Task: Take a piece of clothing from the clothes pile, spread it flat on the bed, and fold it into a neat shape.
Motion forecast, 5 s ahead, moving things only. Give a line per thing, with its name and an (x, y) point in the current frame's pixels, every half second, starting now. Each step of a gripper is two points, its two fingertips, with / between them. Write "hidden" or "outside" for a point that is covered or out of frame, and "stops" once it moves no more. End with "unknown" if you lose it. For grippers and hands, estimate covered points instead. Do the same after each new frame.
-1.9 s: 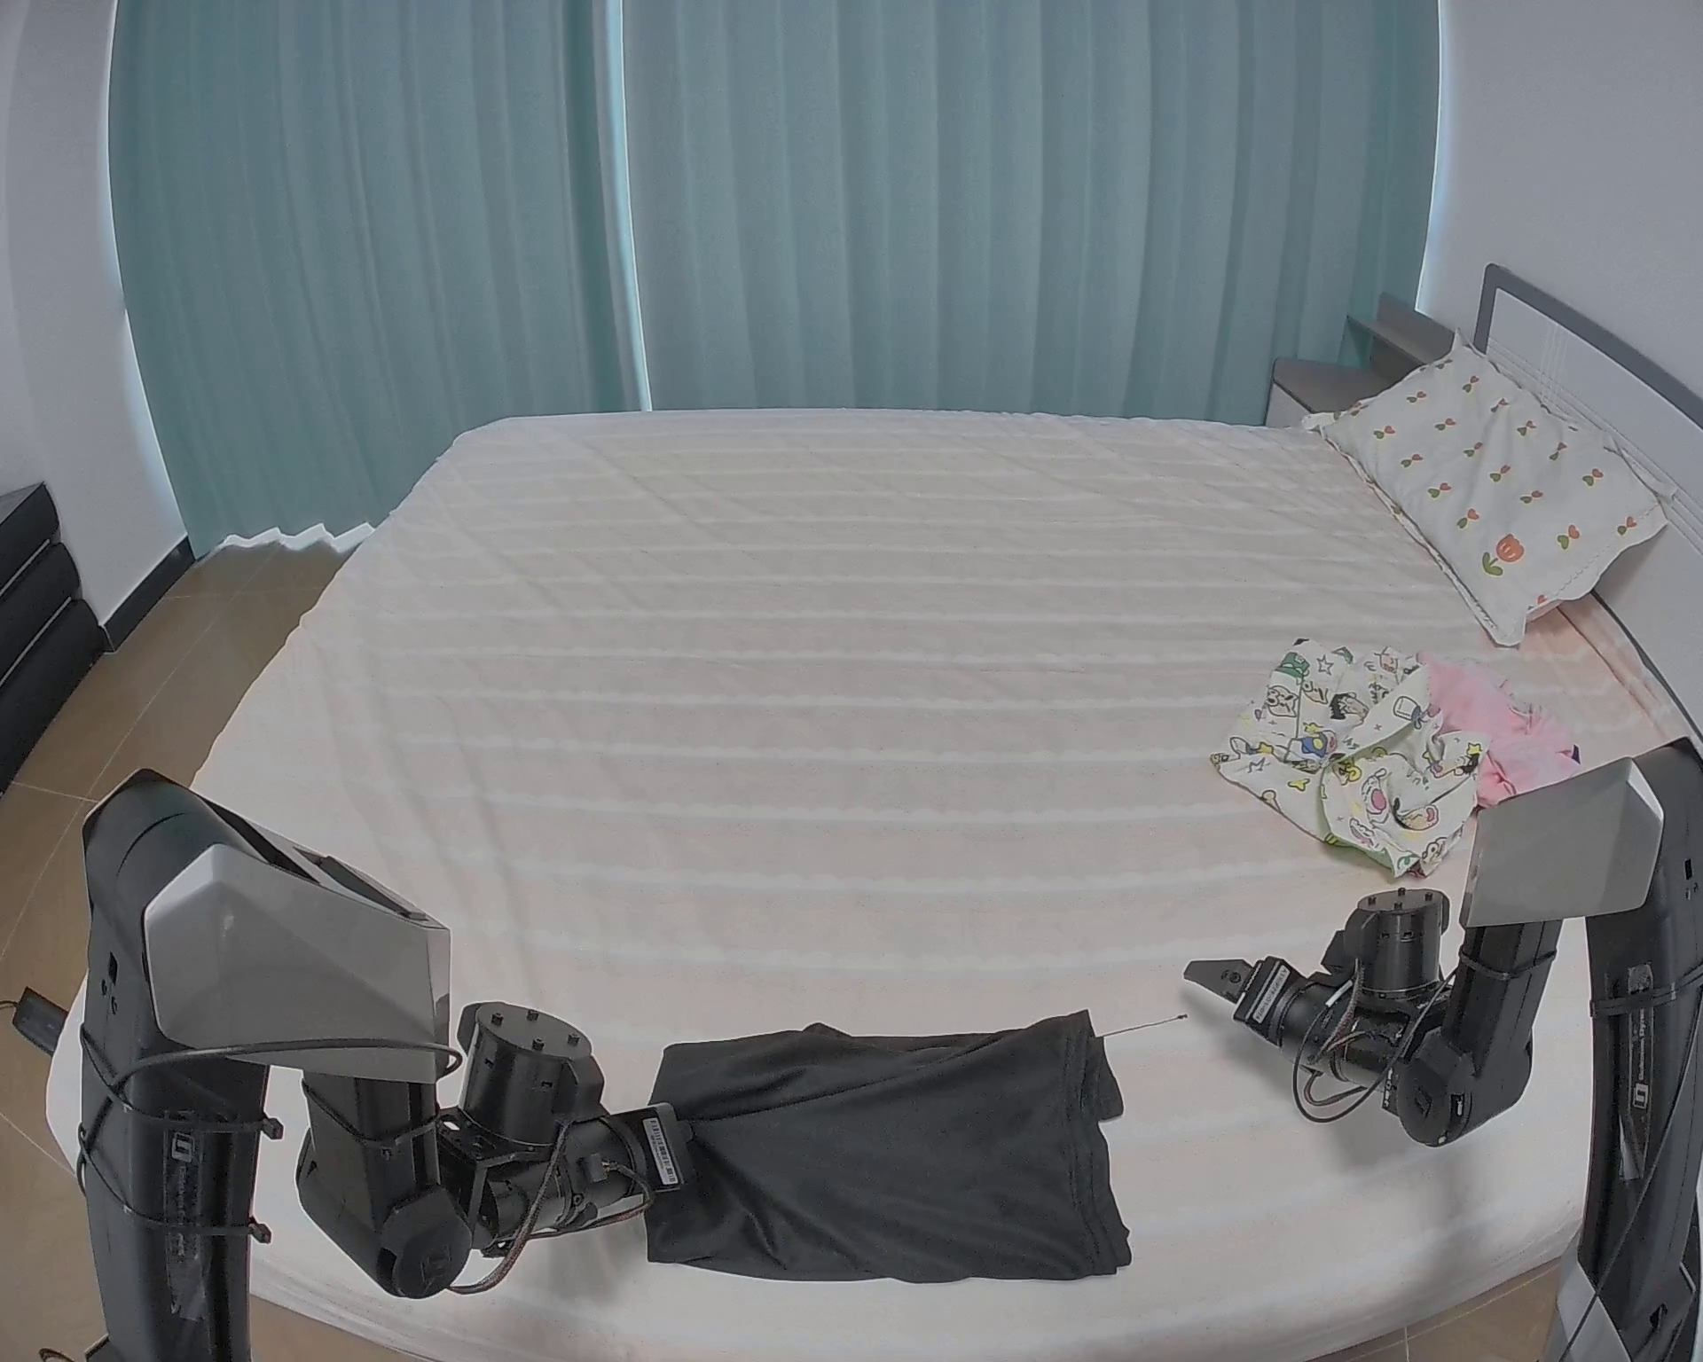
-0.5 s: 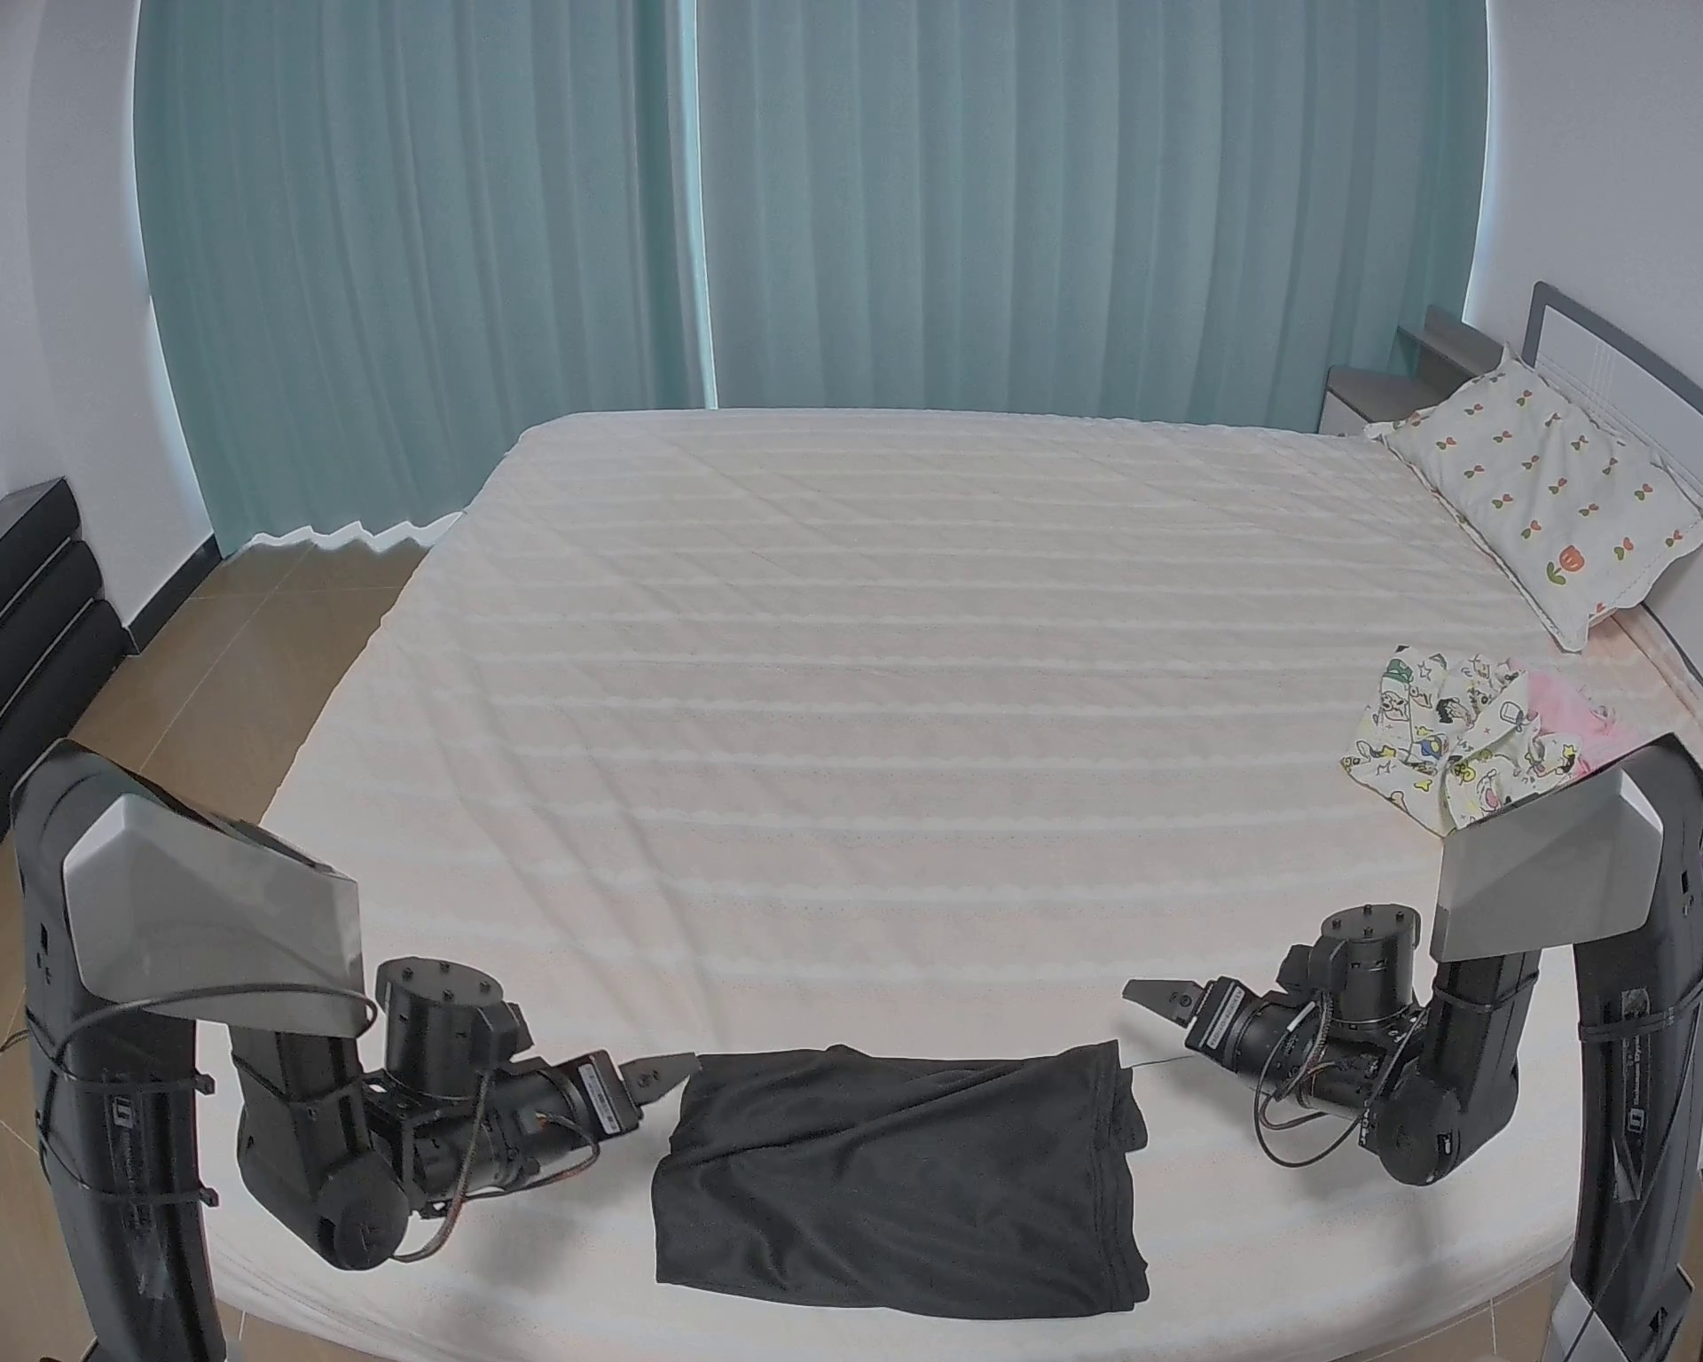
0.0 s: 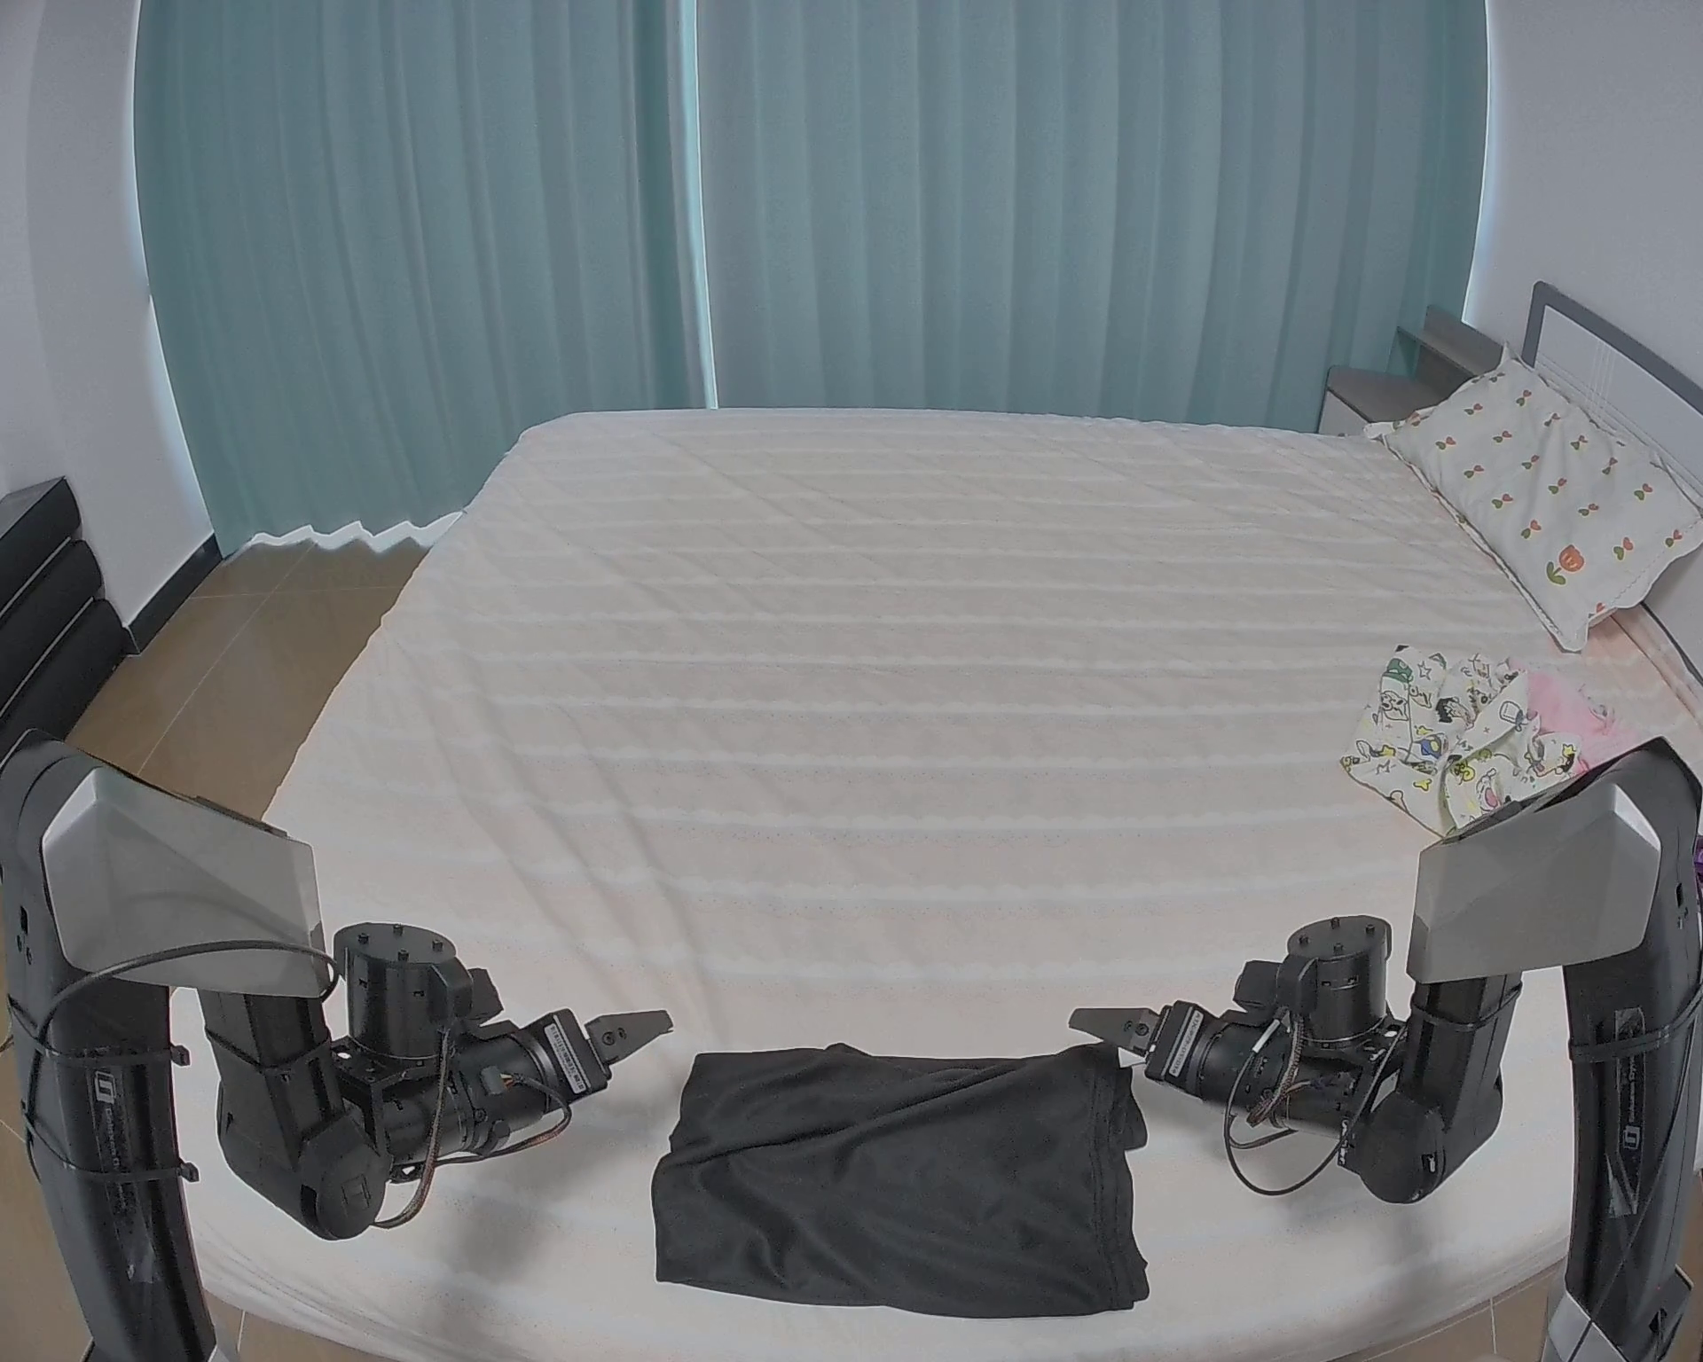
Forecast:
black folded garment: (902, 1181) (899, 1120) (899, 1088) (899, 1088) (902, 1085) (910, 1085) (907, 1055) (904, 1032) (903, 1024) (911, 1027) (917, 1032)
robot's right gripper: (1083, 1010)/(1155, 1051) (1078, 959)/(1149, 1004) (1056, 927)/(1130, 973) (1033, 931)/(1107, 970) (1101, 945)/(1106, 947) (1123, 935)/(1131, 940) (1092, 968)/(1171, 1011) (1048, 1052)/(1141, 1072) (1051, 1076)/(1123, 1086) (1116, 1101)/(1122, 1101) (1127, 1113)/(1136, 1113)

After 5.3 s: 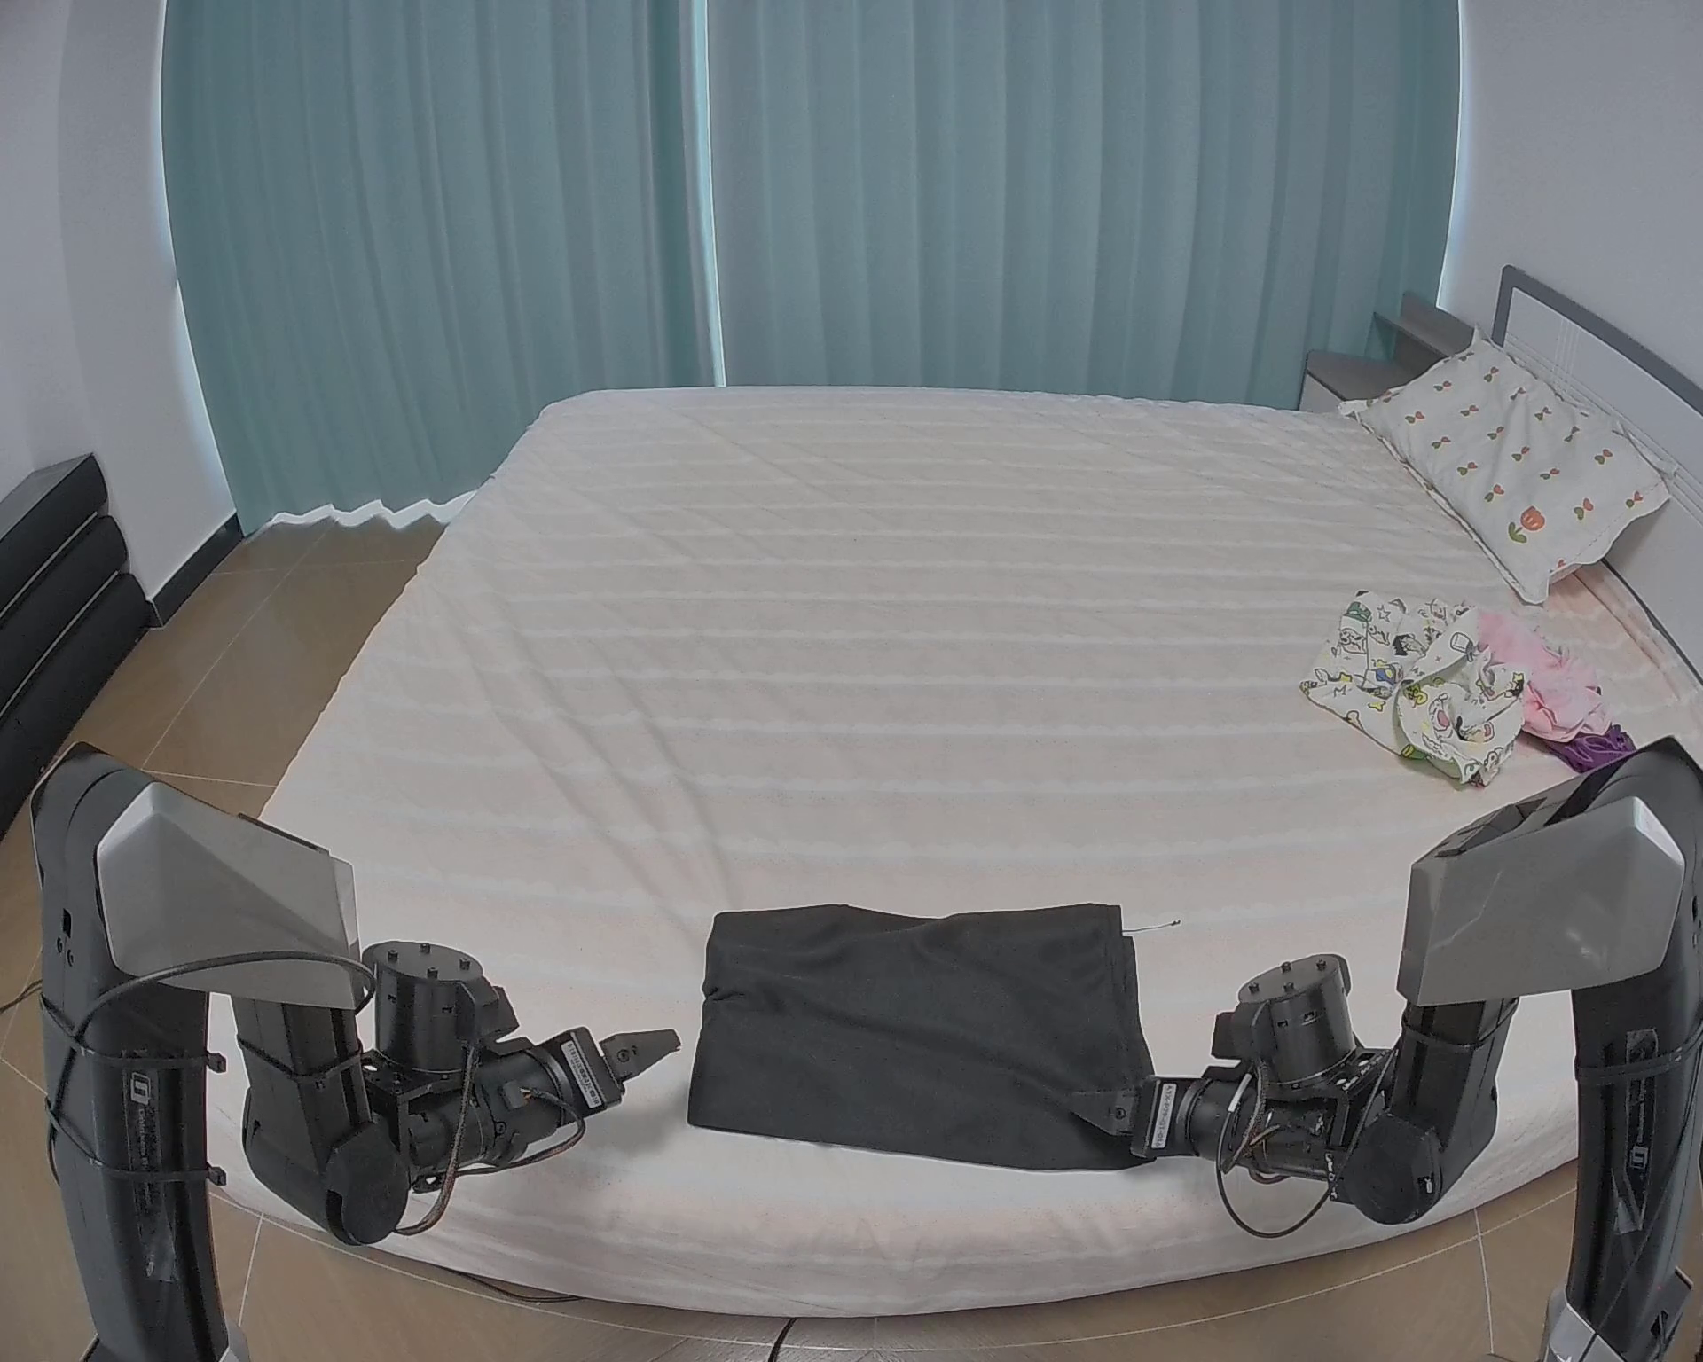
robot's right gripper: (1081, 1096)/(1179, 1099) (1084, 916)/(1167, 959) (1109, 907)/(1115, 912) (1138, 898)/(1142, 901) (1122, 886)/(1171, 925) (1076, 977)/(1157, 1009) (1047, 986)/(1134, 1012) (1008, 1004)/(1100, 1020) (1055, 1008)/(1061, 1009) (1076, 998)/(1082, 1000) (1079, 999)/(1085, 1001)

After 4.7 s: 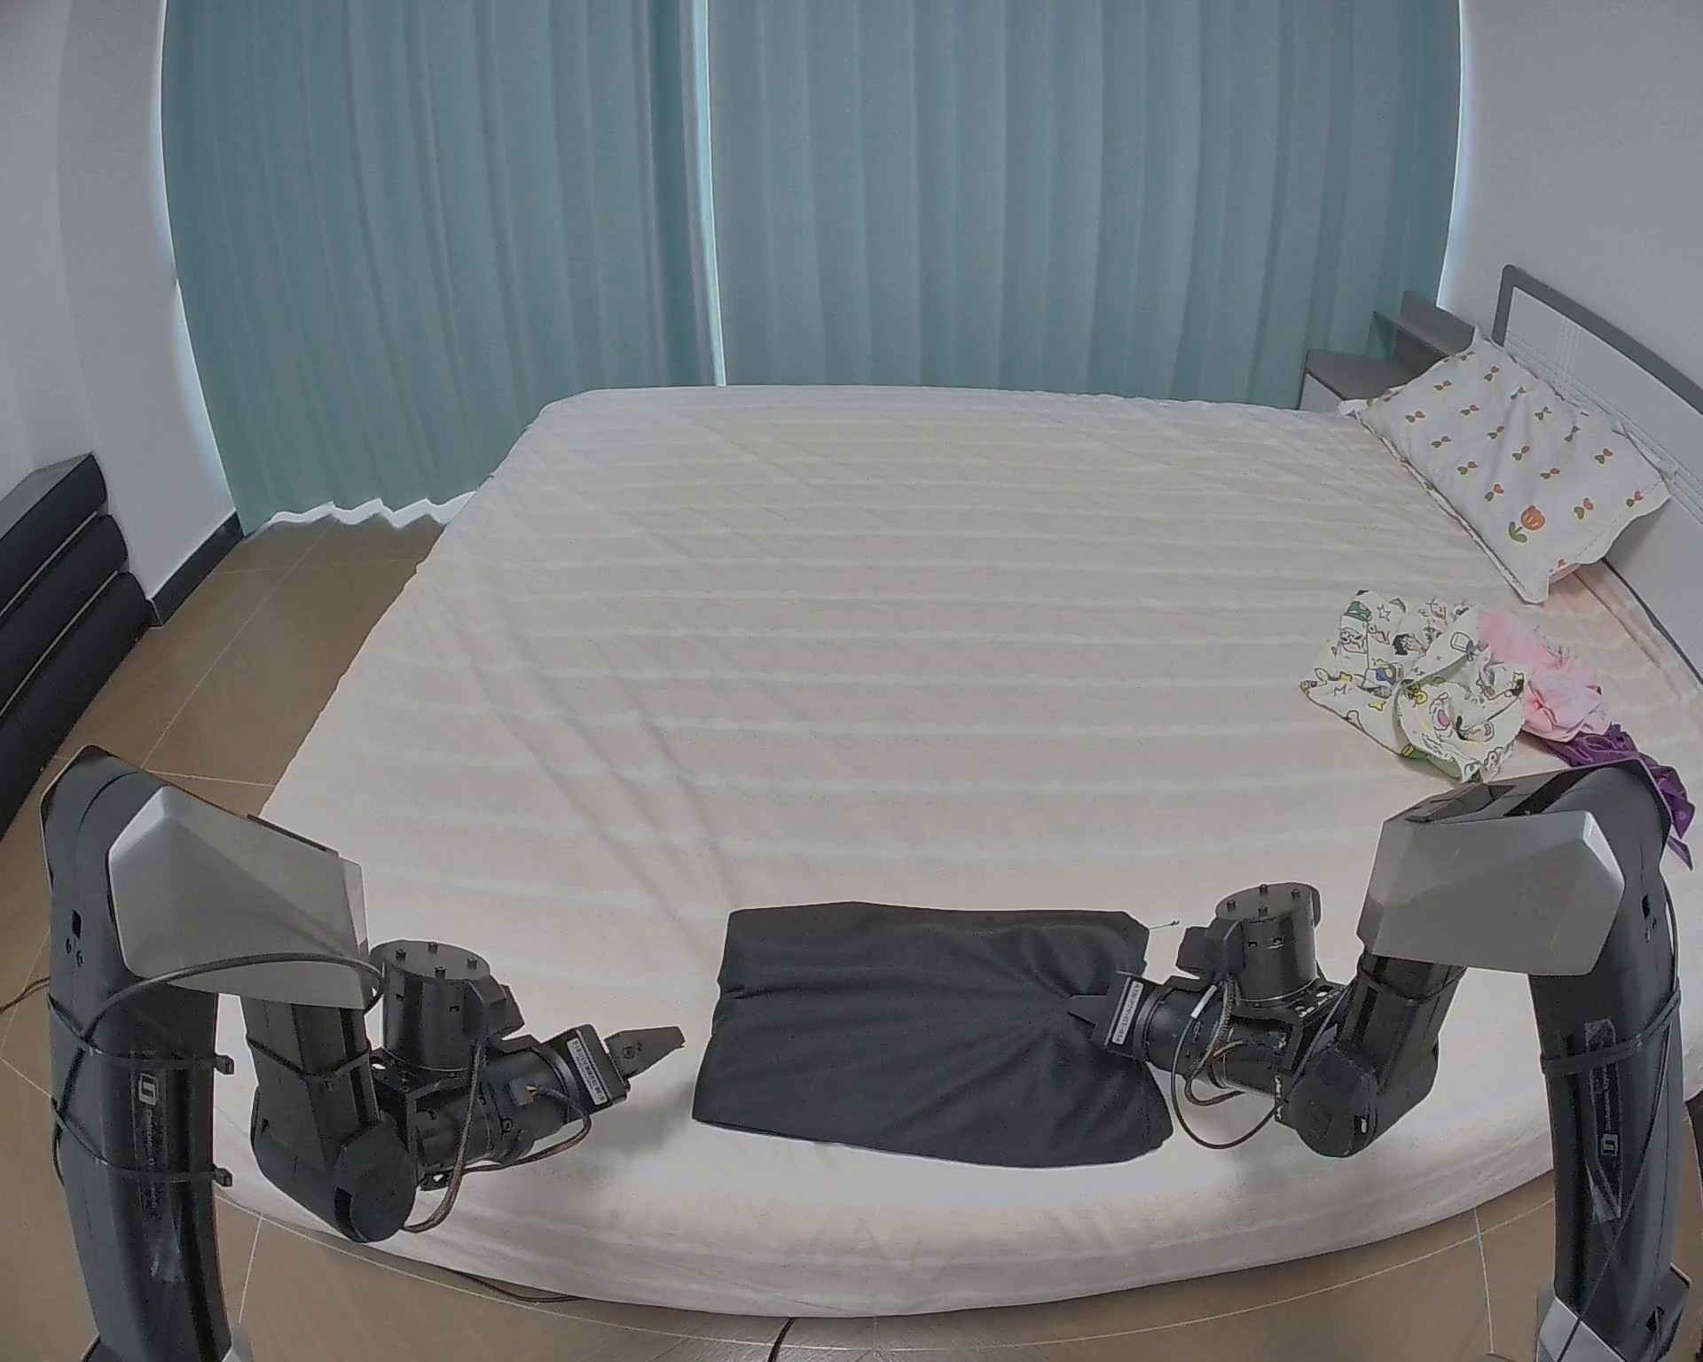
robot's left gripper: (586, 1076)/(677, 1034) (586, 1075)/(677, 1034) (586, 1076)/(677, 1035) (594, 1081)/(685, 1041) (595, 1083)/(687, 1043) (601, 1086)/(694, 1047) (597, 1088)/(691, 1050) (599, 1086)/(693, 1047) (602, 1089)/(696, 1052) (648, 1088)/(749, 1057) (693, 1085)/(801, 1062)
robot's right gripper: (1078, 999)/(1084, 1001) (1082, 997)/(1088, 999) (1102, 994)/(1108, 996) (1120, 993)/(1126, 996) (1123, 996)/(1129, 999) (1112, 994)/(1134, 1002) (1096, 961)/(1175, 996) (1098, 959)/(1129, 979) (1137, 929)/(1141, 932) (1106, 916)/(1173, 962) (1112, 899)/(1185, 951)

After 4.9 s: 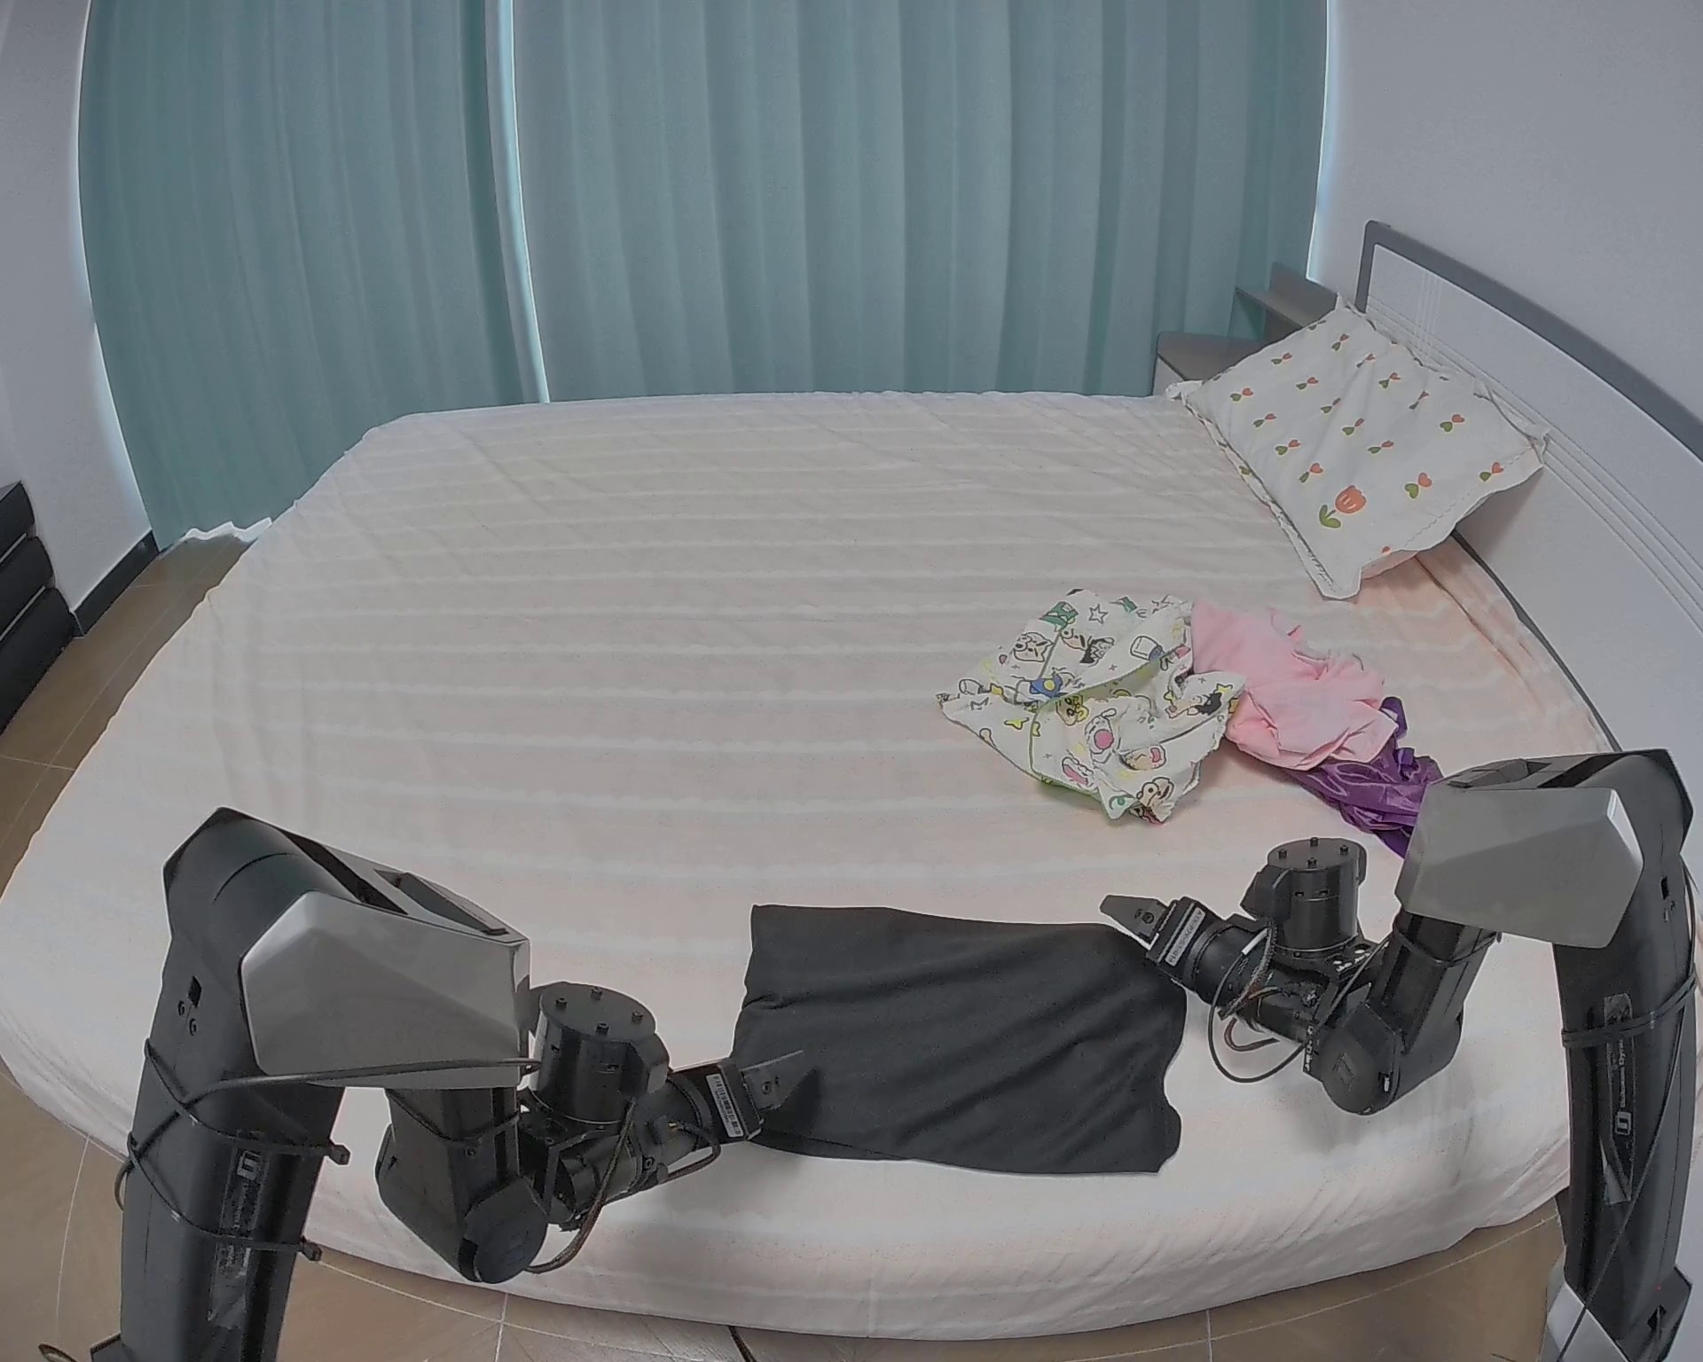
black folded garment: (950, 1040) (942, 1046) (934, 1053) (926, 1059) stops
robot's left gripper: (690, 1082)/(798, 1057) (734, 1113)/(742, 1112) (705, 1153)/(714, 1152) (645, 1143)/(759, 1127) (638, 1110)/(748, 1086) (629, 1101)/(738, 1075) (630, 1046)/(729, 1002) (674, 983)/(775, 950) (725, 949)/(736, 944) (688, 932)/(694, 929) (629, 957)/(722, 908)
robot's right gripper: (1112, 901)/(1184, 952) (1114, 903)/(1187, 954) (1116, 905)/(1189, 957) (1085, 916)/(1160, 965) (1075, 903)/(1130, 947) (1117, 918)/(1120, 921) (1128, 914)/(1144, 927) (1093, 906)/(1162, 959) (1091, 910)/(1160, 962) (1092, 906)/(1161, 958) (1100, 893)/(1168, 946)

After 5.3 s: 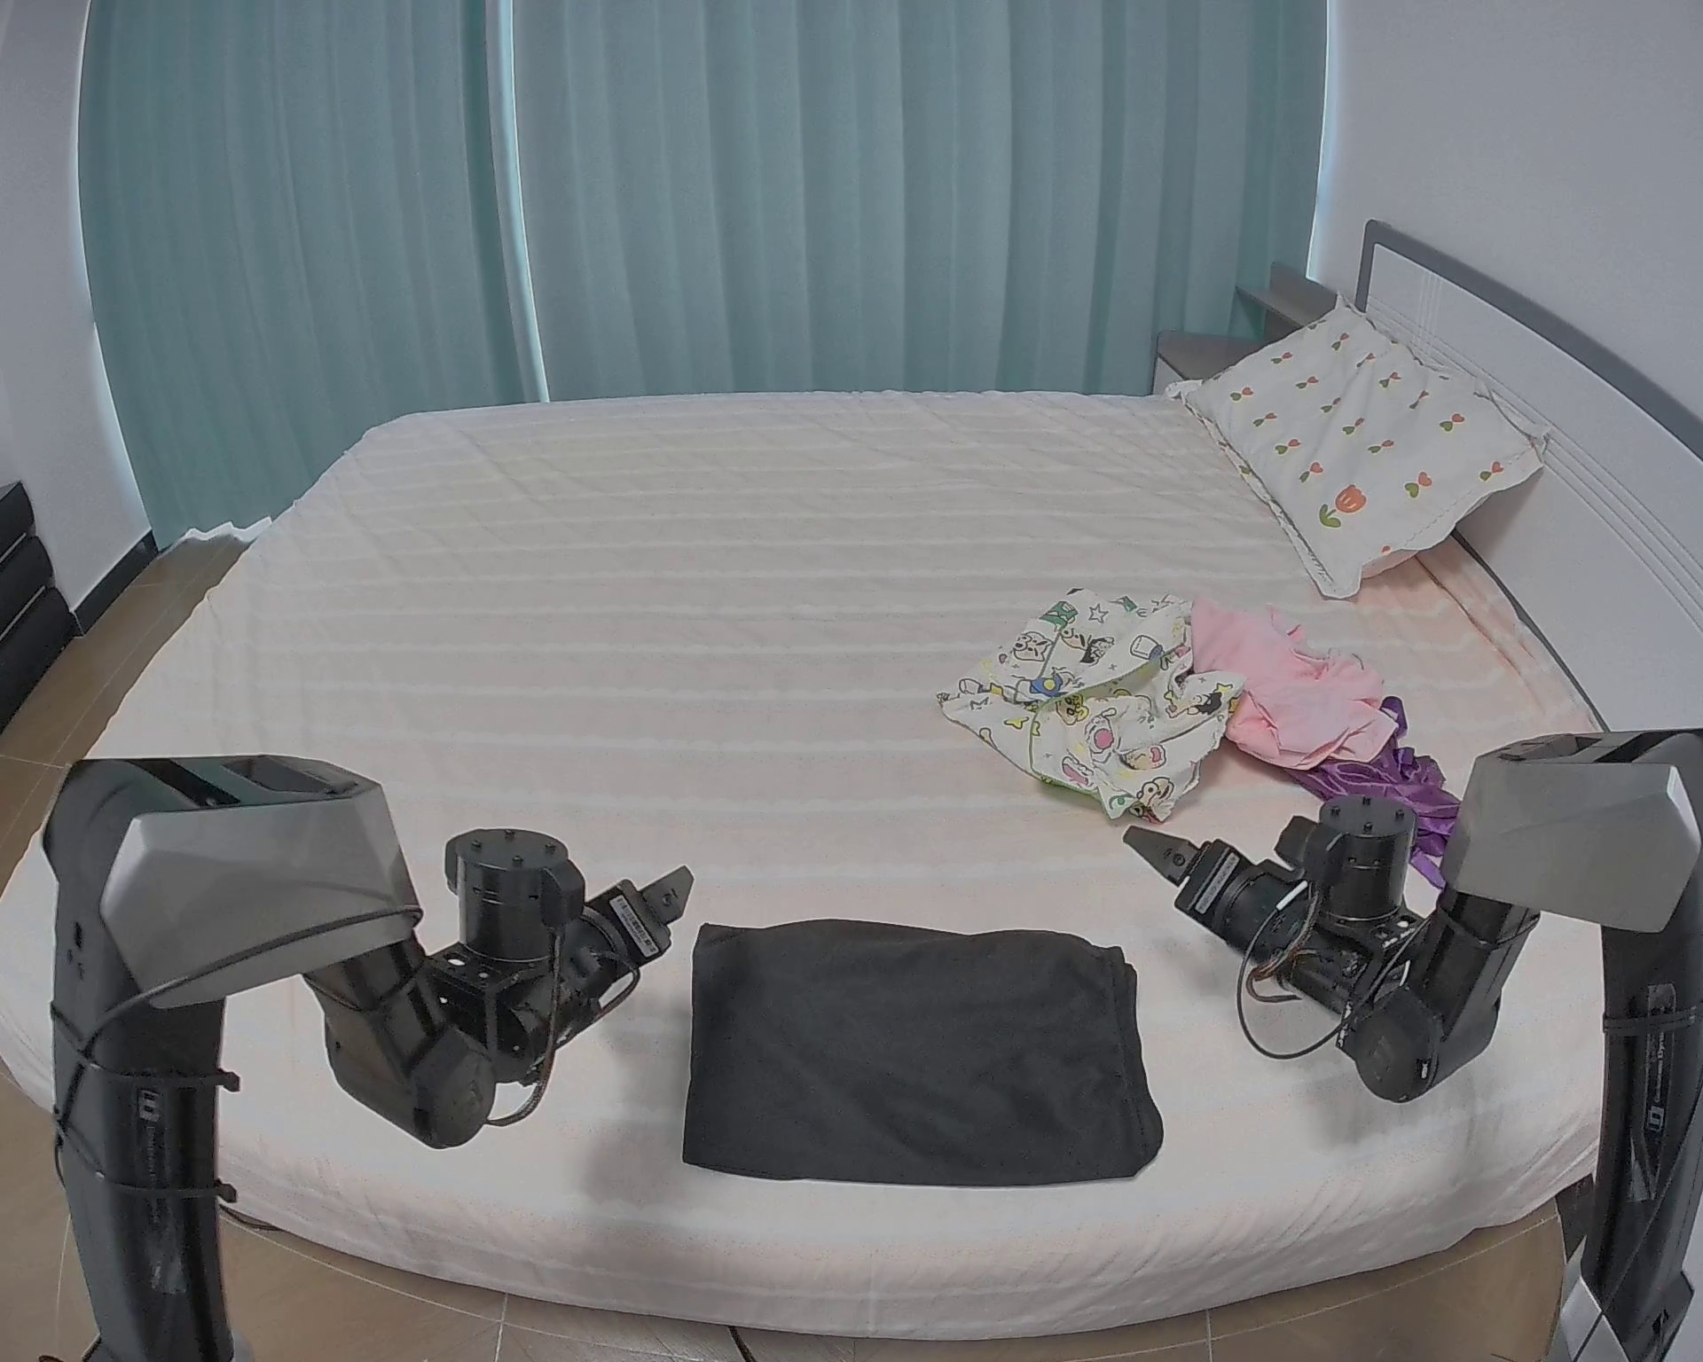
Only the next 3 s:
robot's left gripper: (585, 931)/(681, 877) (471, 896)/(578, 838) (266, 929)/(373, 892) (95, 988)/(184, 972) outside/(14, 1034) outside/(41, 1072) (52, 1115)/(169, 1170)
robot's right gripper: (1135, 832)/(1205, 885) (1271, 764)/(1341, 823) (1468, 800)/(1524, 848) (1573, 958)/(1631, 963) (1581, 1136)/(1659, 1088) (1595, 1152)/(1679, 1089) (1580, 1177)/(1679, 1077)

